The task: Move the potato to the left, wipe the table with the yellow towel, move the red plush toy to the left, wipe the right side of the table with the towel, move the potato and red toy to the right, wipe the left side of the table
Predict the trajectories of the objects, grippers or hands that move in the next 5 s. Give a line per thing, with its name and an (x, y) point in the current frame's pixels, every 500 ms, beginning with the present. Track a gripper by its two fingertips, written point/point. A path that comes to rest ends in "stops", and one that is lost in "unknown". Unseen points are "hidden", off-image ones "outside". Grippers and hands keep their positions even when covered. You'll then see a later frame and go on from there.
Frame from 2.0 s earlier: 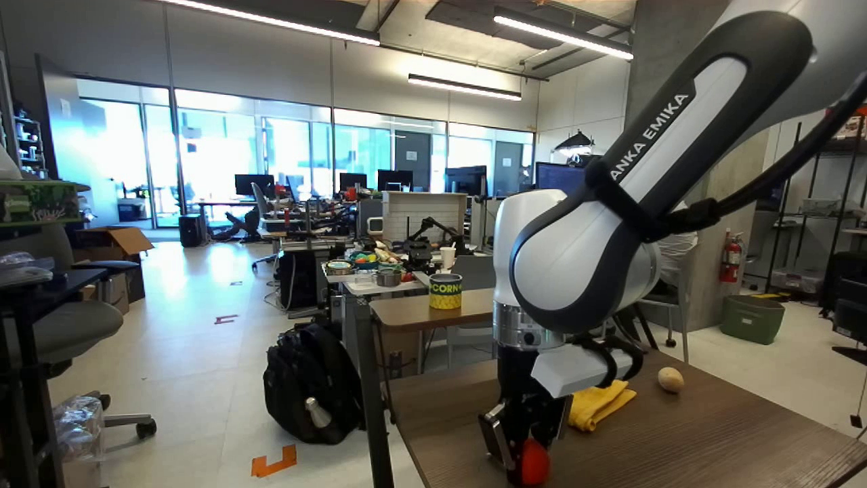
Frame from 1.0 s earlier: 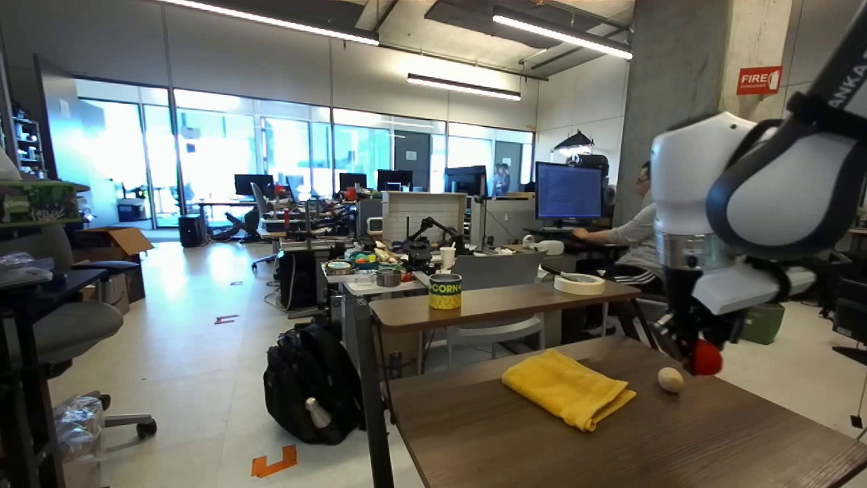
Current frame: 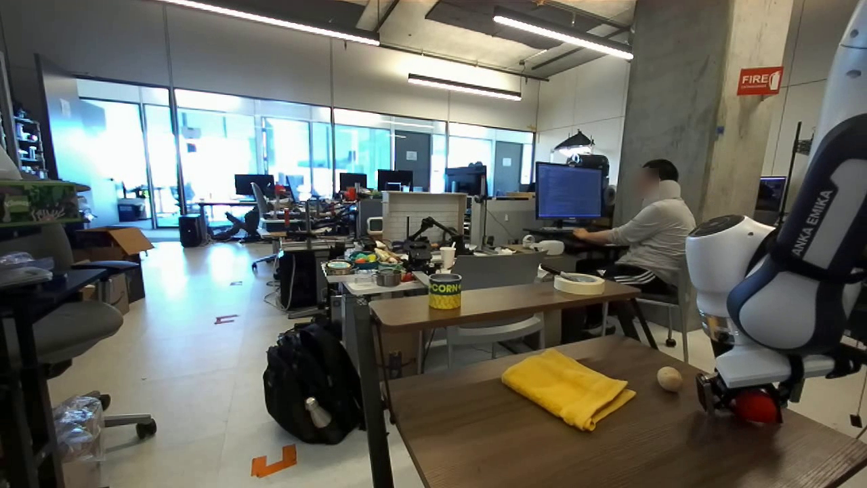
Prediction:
red plush toy: (755, 407) (742, 405) (734, 404) stops
yellow towel: (568, 388) (568, 388) (568, 388) (568, 388) (568, 388) (580, 405) (586, 422) (554, 434) (545, 431) (558, 401) (487, 417)
gripper: (780, 422)/(746, 426) (743, 385)/(684, 389) (667, 344)/(617, 345) (573, 350)/(528, 350) (574, 375)/(530, 379) (583, 384)/(539, 388) (583, 417)/(541, 434) (524, 435)/(482, 464) (543, 422)/(499, 442) (570, 388)/(527, 395) (489, 406)/(443, 413)

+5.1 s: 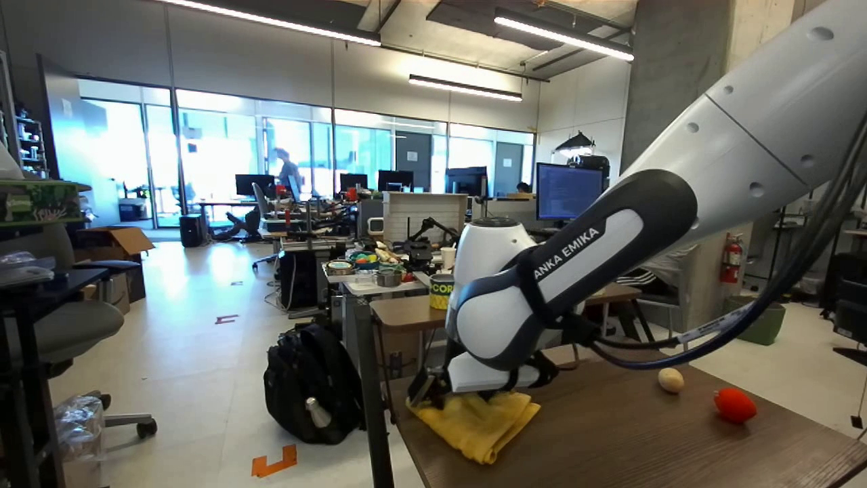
yellow towel: (475, 420) (498, 422) (525, 422) (535, 438) hidden (652, 476) (666, 470) (617, 475) (555, 464) (566, 423) (519, 453)
gripper: (479, 411)/(432, 418) (498, 417)/(450, 426) (557, 404)/(510, 411) (533, 422)/(488, 444) outside outside (684, 462)/(631, 479) outside (547, 471)/outside (598, 397)/(548, 398) (543, 445)/(488, 450)

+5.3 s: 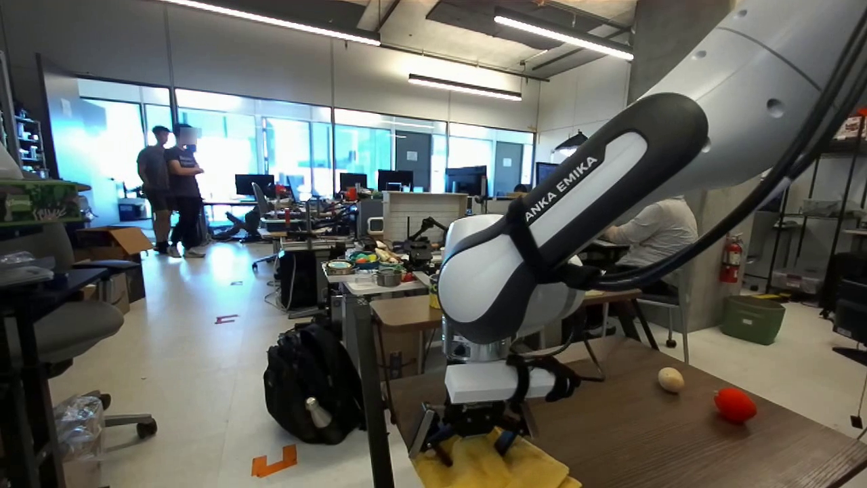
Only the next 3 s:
yellow towel: (493, 469) (530, 442) (588, 408) (564, 452) (566, 471) (595, 450) (603, 428)
gripper: (504, 470)/(444, 481) (548, 421)/(496, 424) (595, 407)/(546, 407) (556, 448)/(503, 461) outside (607, 427)/(558, 446) (579, 417)/(530, 427)

